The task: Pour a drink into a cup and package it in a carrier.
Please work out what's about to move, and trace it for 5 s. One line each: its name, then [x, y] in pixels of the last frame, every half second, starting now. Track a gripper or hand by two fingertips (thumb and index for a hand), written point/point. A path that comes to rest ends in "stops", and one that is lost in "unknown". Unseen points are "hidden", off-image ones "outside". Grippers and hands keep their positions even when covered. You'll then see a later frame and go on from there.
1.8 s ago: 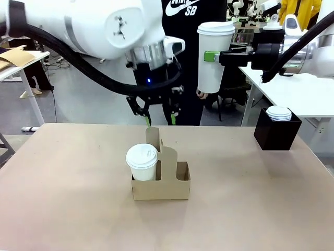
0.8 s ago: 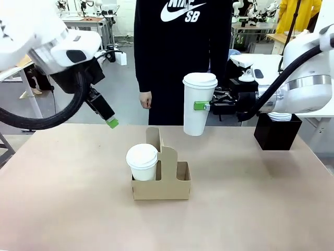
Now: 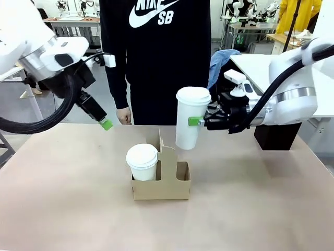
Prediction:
white lidded paper cup: [191, 117] [185, 133] [182, 141] [181, 149] [180, 156] [178, 163] [177, 165] stops
hand on the left: [129, 122]/[128, 125] [130, 124]/[128, 127] [131, 124]/[128, 127] [141, 124]/[139, 127] [146, 124]/[144, 127] stops
hand on the right: outside [196, 115]/[199, 118] [195, 120]/[198, 124] outside outside [209, 124]/[211, 127] [208, 124]/[211, 127] stops
robot's left gripper: [114, 130]/[102, 118] [107, 136]/[96, 125] stops
robot's right gripper: [186, 112]/[193, 122] [178, 127]/[190, 140] [175, 137]/[187, 149] [175, 144]/[188, 156] [170, 156]/[183, 166] [170, 162]/[185, 173] [175, 156]/[191, 169] [185, 153]/[200, 166] [219, 140]/[227, 153] [268, 122]/[260, 131] [277, 128]/[267, 134]

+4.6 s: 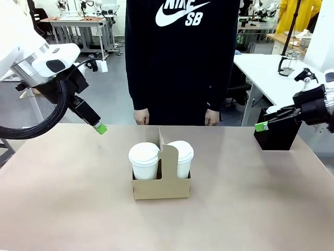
white lidded paper cup: [177, 165] [177, 165] [177, 165] [177, 165] [177, 165] [181, 158] [197, 127] [213, 97] [235, 76] [267, 70] [287, 67]
white lidded paper cup: [145, 166] [145, 166] [145, 166] [145, 166] [145, 166] [151, 158] [178, 126] [205, 94] [221, 75] hidden hidden
brown cardboard cup carrier: [162, 169] [162, 169] [162, 169] [162, 169] [162, 169] [166, 162] [187, 130] [209, 99] [236, 77] [271, 70] [294, 66]
hand on the left: [147, 123]/[145, 126] [147, 123]/[144, 126] [149, 121]/[146, 124] [160, 114]/[155, 119] [164, 125]/[156, 131] [169, 133]/[164, 138] [192, 103]/[188, 108] [215, 74]/[211, 78] [245, 55]/[242, 58] [284, 51]/[285, 54] [297, 57]/[298, 59]
hand on the right: [206, 123]/[209, 125] [206, 124]/[210, 126] [207, 124]/[210, 126] [208, 124]/[211, 126] [210, 121]/[211, 124] [211, 116]/[209, 120] [206, 105]/[204, 108] [200, 94]/[200, 97] [197, 87]/[197, 90] outside outside
robot's right gripper: [272, 122]/[263, 130] [277, 128]/[267, 134] stops

